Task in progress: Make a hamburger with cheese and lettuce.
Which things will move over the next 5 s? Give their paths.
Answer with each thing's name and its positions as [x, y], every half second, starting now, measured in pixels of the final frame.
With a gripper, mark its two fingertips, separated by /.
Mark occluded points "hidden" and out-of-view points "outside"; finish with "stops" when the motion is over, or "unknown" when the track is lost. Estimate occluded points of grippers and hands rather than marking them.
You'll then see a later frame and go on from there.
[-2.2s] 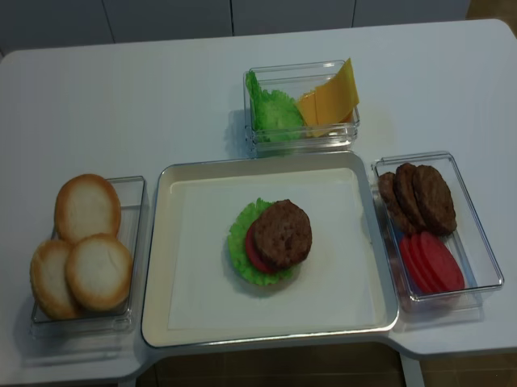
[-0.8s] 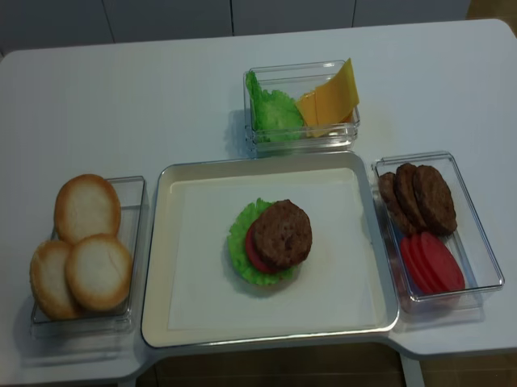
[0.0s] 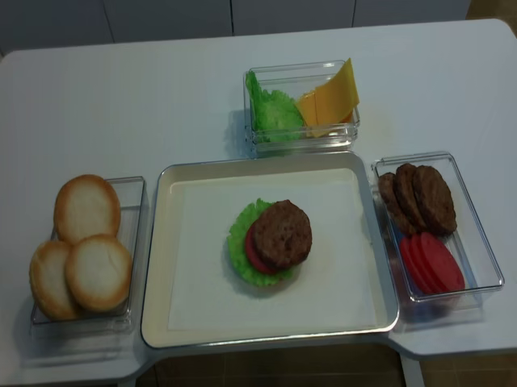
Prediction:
yellow cheese slice: [340, 95] [340, 95] [340, 95] [340, 95] [340, 95] [340, 95] [339, 94] [343, 86] [354, 70] [376, 57] [370, 88]
black gripper: outside [454, 176]/[456, 161] [392, 71]/[395, 56] [357, 60]/[359, 46] [344, 69]/[346, 57] [342, 74]/[345, 63] [344, 74]/[345, 65] [346, 65]/[348, 57] [353, 44]/[355, 35] [373, 26]/[373, 16] [364, 56]/[365, 46]

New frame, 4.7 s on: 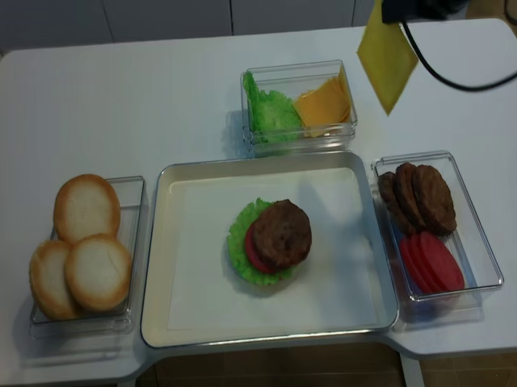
yellow cheese slice: [387, 55] [360, 107] [333, 160] [309, 196] [289, 210] [269, 225] [266, 230] [273, 231] stops
black gripper: [383, 21]/[384, 11] [354, 75]/[354, 65] [325, 130]/[324, 119] [300, 167]/[299, 156] [282, 182]/[280, 171] [264, 196]/[261, 186] [261, 205]/[258, 195] [267, 210]/[263, 201] [268, 213]/[264, 205] [270, 216]/[266, 208] [273, 218]/[268, 207]

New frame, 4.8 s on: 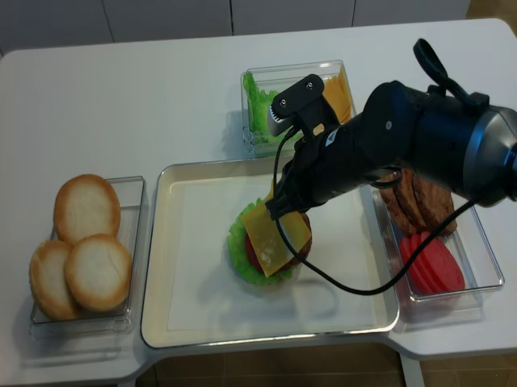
black gripper: [272, 217]/[268, 209] [274, 219]/[269, 205] [277, 221]/[269, 200] [308, 211]/[299, 189] [358, 194]/[348, 173] outside outside outside outside outside outside

